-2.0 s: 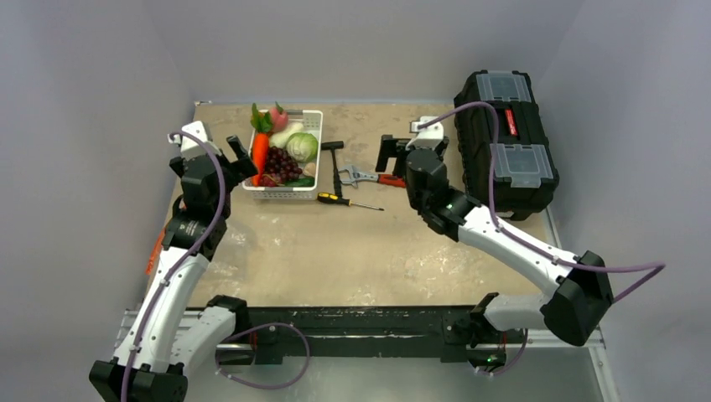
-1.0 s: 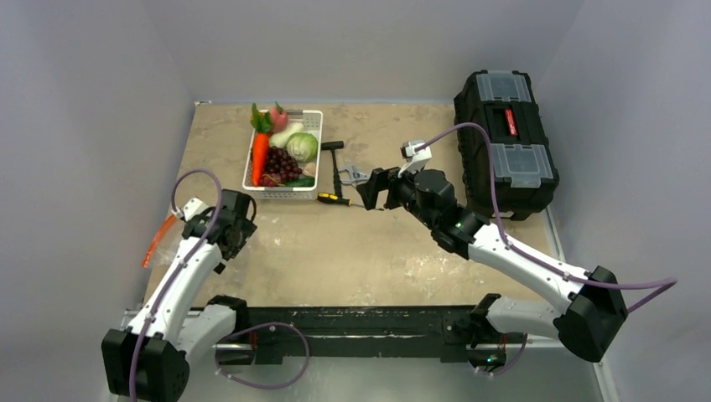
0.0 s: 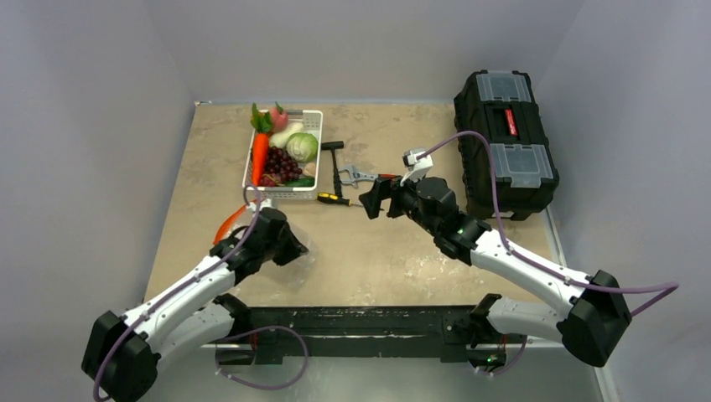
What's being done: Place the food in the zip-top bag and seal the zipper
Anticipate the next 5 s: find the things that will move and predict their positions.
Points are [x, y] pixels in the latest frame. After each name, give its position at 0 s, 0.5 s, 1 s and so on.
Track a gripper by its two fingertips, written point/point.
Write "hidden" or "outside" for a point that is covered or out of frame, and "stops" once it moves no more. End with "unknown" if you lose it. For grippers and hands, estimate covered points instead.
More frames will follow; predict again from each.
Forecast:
clear zip-top bag with orange zipper: [267, 248] [314, 247] [313, 247] [312, 247] [312, 247] [319, 248] [336, 250] [336, 251] [345, 243] [353, 225] [360, 207]
robot's left gripper: [305, 250]/[306, 250] [344, 253]/[349, 254] [302, 213]/[332, 220] [261, 216]/[291, 208] [269, 222]/[296, 217] [283, 228]/[300, 226] [300, 226]/[301, 226] [299, 232]/[315, 228] [314, 227]/[315, 227] [340, 178]/[341, 179] [345, 193]/[346, 194]
robot's right gripper: [360, 196]/[390, 187] [368, 201]/[399, 194] [368, 201]/[399, 195] [367, 206]/[396, 199] [362, 206]/[391, 199] [361, 208]/[389, 201] [365, 216]/[393, 209] [367, 216]/[394, 209] [367, 221]/[394, 215] [376, 206]/[406, 211] [371, 163]/[403, 176]

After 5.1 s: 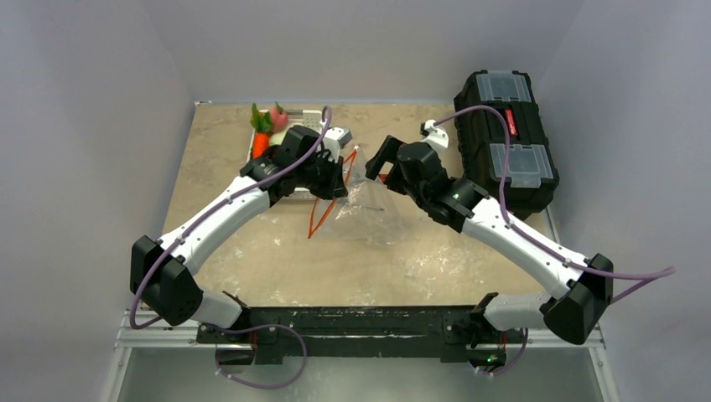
clear zip-top bag with orange zipper: [362, 202] [367, 207] [371, 211] [374, 214] [374, 216] [371, 218] [368, 217] [367, 214] [390, 209] [430, 203] [420, 210]
robot's left gripper: [346, 193]/[347, 193] [356, 198]/[357, 199] [360, 201]/[361, 201] [348, 191]/[361, 201] [333, 181]/[350, 194] [342, 196]/[347, 200] [348, 200]/[348, 200] [342, 194]/[343, 194] [337, 189]/[341, 191] [325, 180]/[347, 196] [289, 171]/[320, 177]
robot's right gripper: [368, 163]/[399, 176] [361, 168]/[393, 179] [364, 175]/[379, 179] [370, 183]/[372, 183] [356, 188]/[357, 188] [354, 190]/[355, 189] [351, 194]/[369, 191] [347, 211]/[364, 207] [355, 207]/[357, 206] [428, 196]/[430, 196] [392, 217]/[393, 216]

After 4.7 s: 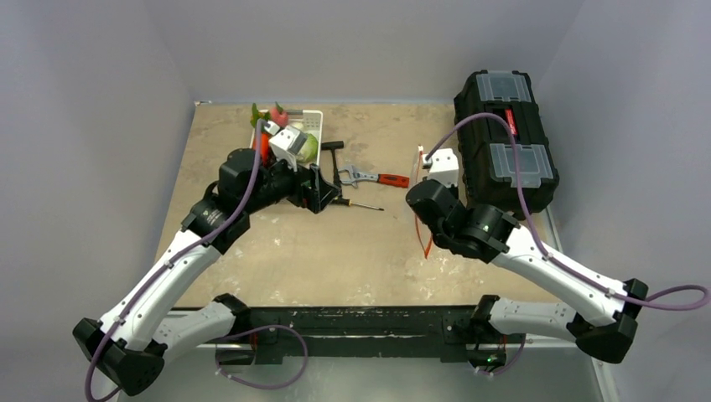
clear zip-top bag with orange zipper: [442, 204] [400, 215] [381, 217] [379, 213] [379, 214] [379, 216] [379, 219] stops
robot's left gripper: [314, 173]/[340, 189] [270, 170]/[302, 171] [256, 143]/[284, 141] [256, 154]/[272, 156] [254, 157]/[270, 161] [252, 158]/[266, 160] [250, 159]/[268, 162] [250, 158]/[265, 161] [247, 158]/[268, 163] [244, 153]/[263, 156] [249, 161]/[264, 164]
robot's right gripper: [432, 197]/[434, 197] [370, 230]/[372, 229] [355, 224]/[357, 223] [358, 219]/[359, 218] [360, 219]/[361, 218] [362, 224]/[364, 223] [364, 227]/[365, 226] [365, 231]/[366, 230] stops

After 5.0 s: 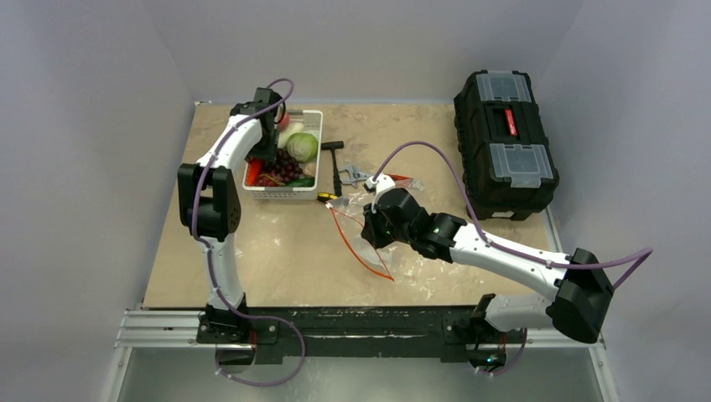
clear zip-top bag with orange zipper: [378, 224] [378, 224] [373, 212] [389, 189] [405, 166] [393, 169] [378, 172] [366, 173] [366, 181] [381, 192] [390, 192]
orange carrot with green leaves: [258, 150] [258, 149] [272, 118] [323, 146] [375, 176] [374, 180] [365, 175] [355, 171] [358, 189] [377, 207] [388, 207]
robot's left gripper: [250, 161]/[264, 164] [252, 160]/[261, 162] [264, 135]/[274, 136] [352, 165]/[359, 167] [371, 194]/[378, 195] [365, 193]/[373, 195] [354, 186]/[363, 187] [348, 173]/[356, 175] [342, 171]/[363, 176] [350, 169]/[369, 177] [369, 190]/[372, 192]
robot's right gripper: [363, 234]/[364, 233] [362, 233]/[364, 233] [358, 216]/[360, 215] [386, 178]/[388, 178] [403, 161]/[405, 162] [387, 167]/[389, 167] [368, 184]/[369, 184] [355, 185]/[356, 185] [361, 184]/[363, 185] [372, 185]/[373, 185] [382, 184]/[384, 184]

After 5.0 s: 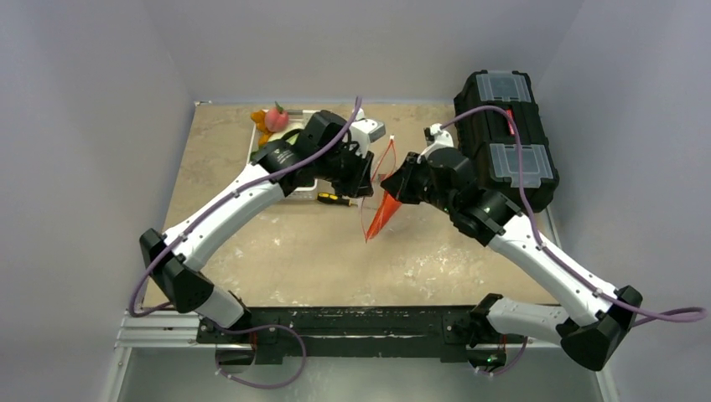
clear zip-top bag with orange zipper: [391, 192] [395, 194] [398, 196] [392, 185] [382, 173] [381, 177] [388, 193] [394, 199] [399, 201] [419, 197] [412, 206]
orange carrot with green leaves: [389, 207] [395, 209] [402, 211] [391, 199] [382, 180] [380, 186] [383, 210] [391, 218] [396, 220] [422, 214] [415, 218]
robot's left gripper: [370, 191]/[373, 193] [381, 202]/[382, 202] [382, 180]/[383, 180] [380, 189]/[381, 190] [380, 200]/[381, 200] [380, 190]/[380, 190] [387, 196]/[387, 196] [386, 198]/[387, 198] [384, 196]/[391, 198] [349, 167]/[369, 180] [282, 186]/[310, 179]
robot's right gripper: [383, 182]/[385, 183] [384, 201]/[386, 201] [393, 170]/[395, 170] [400, 169]/[402, 169] [393, 191]/[395, 191] [396, 177]/[398, 177] [390, 196]/[404, 194] [400, 198]/[413, 196] [406, 194]/[407, 194] [425, 188]/[427, 188] [415, 202]/[417, 202]

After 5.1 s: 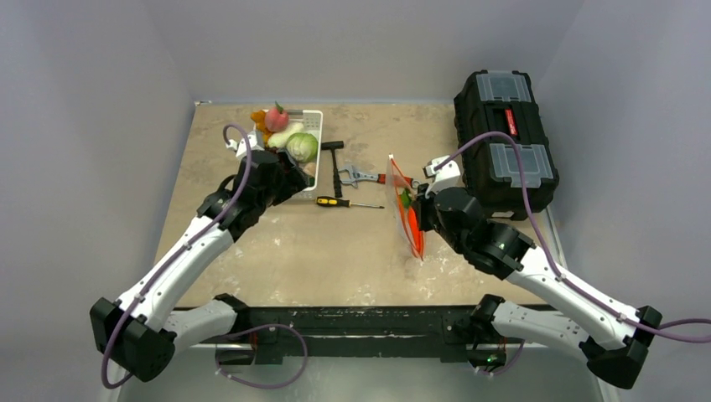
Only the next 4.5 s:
clear zip-top bag with orange zipper: [408, 209] [400, 213] [398, 214] stops
orange carrot with green leaves: [411, 220] [402, 224] [398, 228] stops
white plastic basket of produce: [284, 154] [284, 154] [284, 159] [284, 170] [283, 175] stops
robot's left gripper: [279, 190]/[305, 176] [288, 171]/[296, 155] [292, 180]/[297, 166] [277, 210]/[282, 195] [280, 207]/[285, 197] [273, 157]/[291, 148] [270, 144]/[288, 149] [272, 156]/[290, 163] [274, 157]/[289, 165] [276, 162]/[286, 168]

